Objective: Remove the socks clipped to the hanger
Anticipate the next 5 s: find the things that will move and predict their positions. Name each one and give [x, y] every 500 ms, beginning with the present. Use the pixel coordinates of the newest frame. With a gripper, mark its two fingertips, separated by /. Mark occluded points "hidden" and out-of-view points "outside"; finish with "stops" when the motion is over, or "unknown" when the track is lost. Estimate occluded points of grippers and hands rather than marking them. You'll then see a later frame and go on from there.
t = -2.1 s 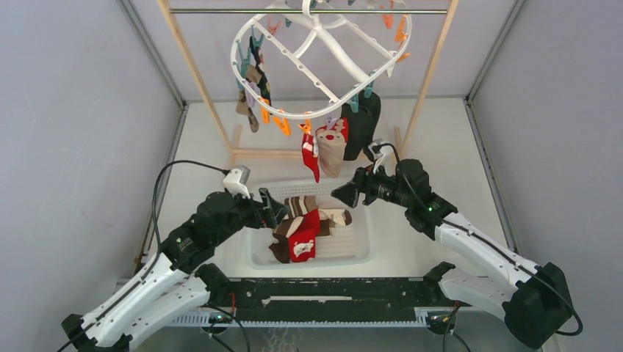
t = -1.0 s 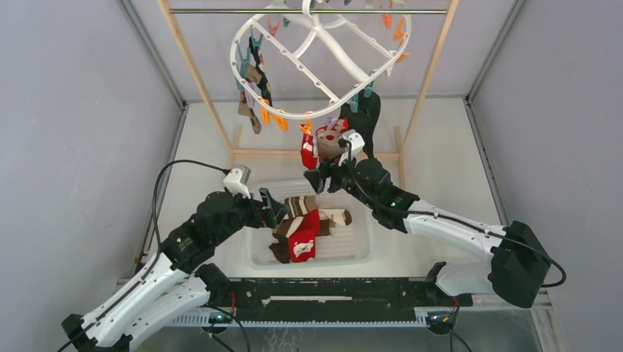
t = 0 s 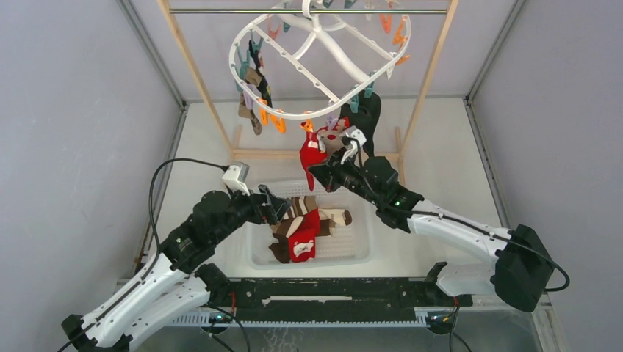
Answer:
red Christmas sock: [312, 158] [316, 170] [316, 172] [314, 172] [314, 170] [311, 170] [311, 171] [310, 171] [307, 172] [304, 172] [301, 172]
orange clip: [308, 126] [314, 130] [317, 130] [320, 131] [320, 130] [317, 130] [313, 130] [308, 130] [304, 131] stops
robot's left gripper: [268, 197]/[290, 201] [278, 192]/[299, 199] [290, 189]/[306, 202] [295, 190]/[312, 203] [299, 188]/[316, 202] [304, 190]/[320, 205] [309, 194]/[317, 202] [313, 199]/[313, 199] [310, 204]/[310, 204] [308, 200]/[308, 200] [304, 197]/[304, 197]
robot's right gripper: [310, 166]/[310, 166] [311, 180]/[311, 180] [310, 187]/[310, 187] [308, 187]/[308, 187] [306, 187]/[306, 187] [304, 187]/[304, 187] [304, 187]/[304, 187] [305, 187]/[305, 187] [311, 186]/[320, 179] [312, 169]/[328, 156] [303, 141]/[319, 129]

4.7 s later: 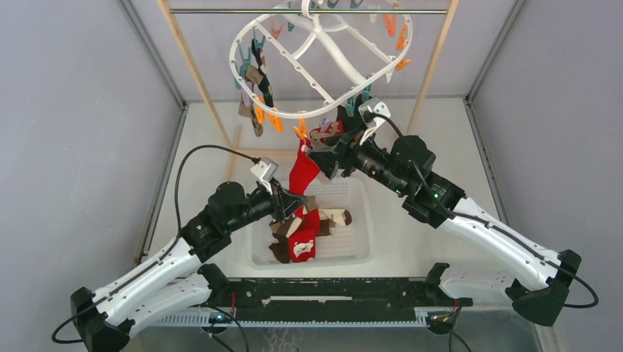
red Christmas sock: [303, 171] [299, 172] [297, 175] [297, 175] [298, 174] [288, 209] [290, 206] [296, 203] [302, 201] [309, 201] [317, 206]
brown argyle sock: [251, 103] [253, 100] [251, 104] [253, 102] [252, 104] [252, 103] [252, 102] [249, 115] [247, 128] [252, 140] [266, 151]
orange clip: [301, 130] [302, 128] [302, 128] [305, 128] [307, 128] [304, 131] [308, 127] [324, 123] [341, 119] [357, 112] [373, 104]
teal clip: [244, 63] [245, 62] [244, 63] [244, 64] [244, 65] [244, 65] [243, 66] [246, 77] [248, 89] [255, 102] [265, 113]
robot's left gripper: [306, 198]/[306, 198] [302, 195]/[302, 195] [300, 198]/[300, 198] [299, 199]/[299, 199] [299, 199]/[299, 199] [299, 199]/[299, 199] [299, 199]/[299, 199] [301, 198]/[302, 199] [308, 195]/[312, 199] [319, 197]/[325, 203] [325, 203]/[334, 211]
robot's right gripper: [308, 152]/[324, 140] [298, 137]/[314, 125] [293, 135]/[311, 122] [291, 132]/[308, 121] [296, 127]/[303, 122] [298, 124]/[302, 122] [292, 129]/[308, 118] [299, 142]/[322, 127] [314, 154]/[336, 138] [322, 156]/[343, 140] [328, 159]/[350, 143]

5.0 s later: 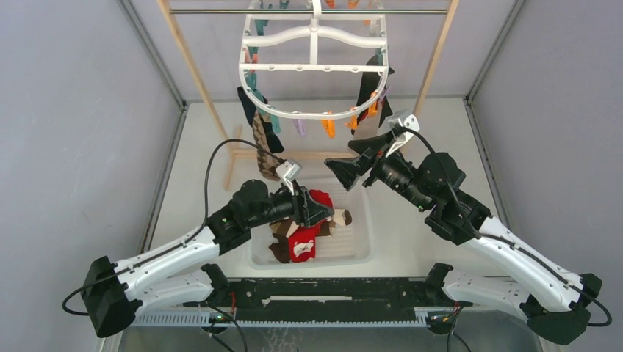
brown argyle sock: [265, 151] [275, 153] [284, 157] stops
orange clip: [372, 105] [378, 99] [384, 94] stops
teal clip: [264, 113] [275, 116] [284, 120] stops
robot's left gripper: [325, 202]/[333, 210] [324, 209]/[338, 222] [320, 209]/[335, 223] [314, 209]/[328, 225] [303, 204]/[322, 218] [296, 210]/[318, 224] [276, 197]/[301, 207] [258, 191]/[285, 198] stops
robot's right gripper: [327, 158]/[349, 142] [335, 156]/[358, 141] [345, 150]/[368, 137] [357, 146]/[382, 136] [352, 152]/[375, 144] [348, 154]/[371, 145] [343, 159]/[364, 150] [321, 177]/[339, 165] [300, 184]/[317, 171] [289, 184]/[305, 169] [286, 179]/[294, 171]

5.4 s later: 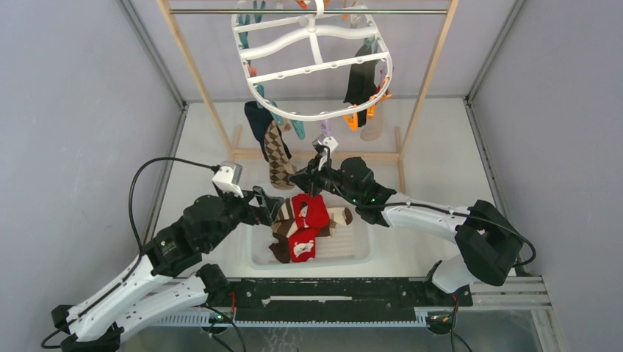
brown argyle sock: [279, 157] [279, 157] [278, 157] [278, 158] [278, 158] [281, 161] [286, 163] [304, 162] [321, 160] [328, 160] [330, 161]
orange clip: [383, 96] [383, 96] [383, 96] [383, 96] [383, 96] [380, 98] [378, 101] [382, 96] [386, 90] [388, 85] [388, 81]
teal clip: [279, 119] [279, 119] [279, 119] [279, 119] [279, 119] [276, 117] [272, 116] [280, 116] [289, 117] [295, 119] [299, 120]
robot's left gripper: [256, 193]/[282, 198] [256, 195]/[282, 200] [257, 195]/[283, 200] [257, 195]/[283, 201] [257, 195]/[283, 201] [257, 195]/[282, 201] [258, 194]/[283, 199] [259, 194]/[285, 200] [261, 195]/[286, 201] [266, 194]/[291, 200] [276, 174]/[300, 181]
robot's right gripper: [289, 177]/[289, 177] [289, 183]/[297, 177] [286, 187]/[305, 172] [282, 185]/[299, 172] [284, 176]/[286, 174] [285, 178]/[285, 178] [297, 179]/[297, 179] [318, 176]/[318, 176] [335, 171]/[335, 171] [348, 167]/[348, 167] [347, 172]/[347, 172]

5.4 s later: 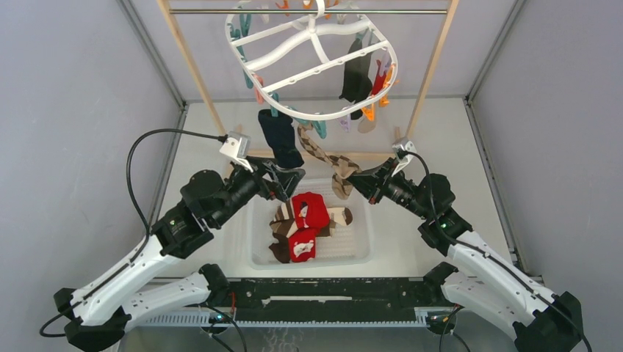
brown argyle sock: [332, 162] [341, 159] [351, 156] [353, 157] [337, 172] [327, 184] [326, 183] stops
teal clip: [302, 121] [310, 121] [319, 121] [322, 122] [309, 123] [299, 122] [294, 121] [298, 121] [302, 122] stops
robot's left gripper: [278, 160]/[303, 169] [278, 143]/[304, 153] [282, 138]/[308, 148] [285, 135]/[311, 146] [289, 132]/[315, 143] [286, 128]/[313, 140] [279, 120]/[305, 129] [279, 114]/[297, 121] [287, 114]/[302, 120] [290, 112]/[305, 118] [292, 108]/[304, 113]
robot's right gripper: [347, 175]/[347, 175] [356, 171]/[356, 171] [366, 164]/[366, 164] [366, 164]/[366, 164] [348, 180]/[348, 180] [333, 193]/[333, 193] [333, 193]/[333, 193] [333, 194]/[333, 194] stops

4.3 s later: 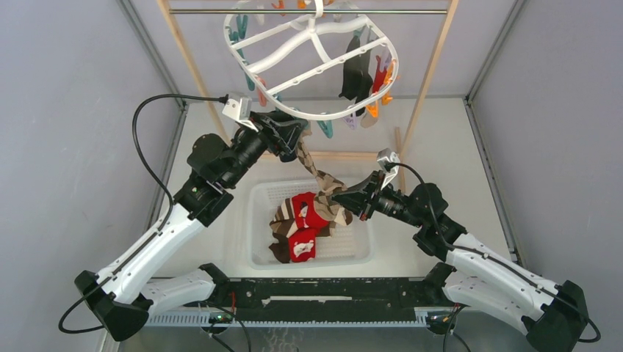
brown argyle sock: [323, 182] [322, 182] [322, 183] [330, 202] [329, 202] [331, 211] [330, 217] [332, 218] stops
orange clip: [390, 74] [390, 75] [391, 75] [392, 72] [392, 74] [390, 79] [388, 86] [385, 92] [382, 97] [379, 100] [377, 102]
teal clip: [304, 123] [303, 120] [303, 120] [304, 121] [303, 123] [294, 123] [283, 116] [276, 116] [270, 116] [266, 115] [262, 113]
robot's left gripper: [289, 113]/[305, 119] [291, 108]/[304, 114] [294, 109]/[304, 113] [300, 111]/[303, 113] [299, 113]/[303, 114] [282, 114]/[295, 119] [276, 117]/[291, 122] [272, 118]/[287, 123] [267, 124]/[282, 129] [265, 129]/[280, 135] [265, 135]/[279, 140]
robot's right gripper: [330, 195]/[330, 195] [330, 196]/[330, 196] [329, 197]/[329, 197] [329, 197]/[329, 197] [328, 198]/[328, 198] [325, 202]/[325, 202] [323, 212]/[323, 212] [324, 219]/[324, 219] [323, 224]/[331, 219] [326, 225]/[341, 214] [332, 222]/[349, 211]

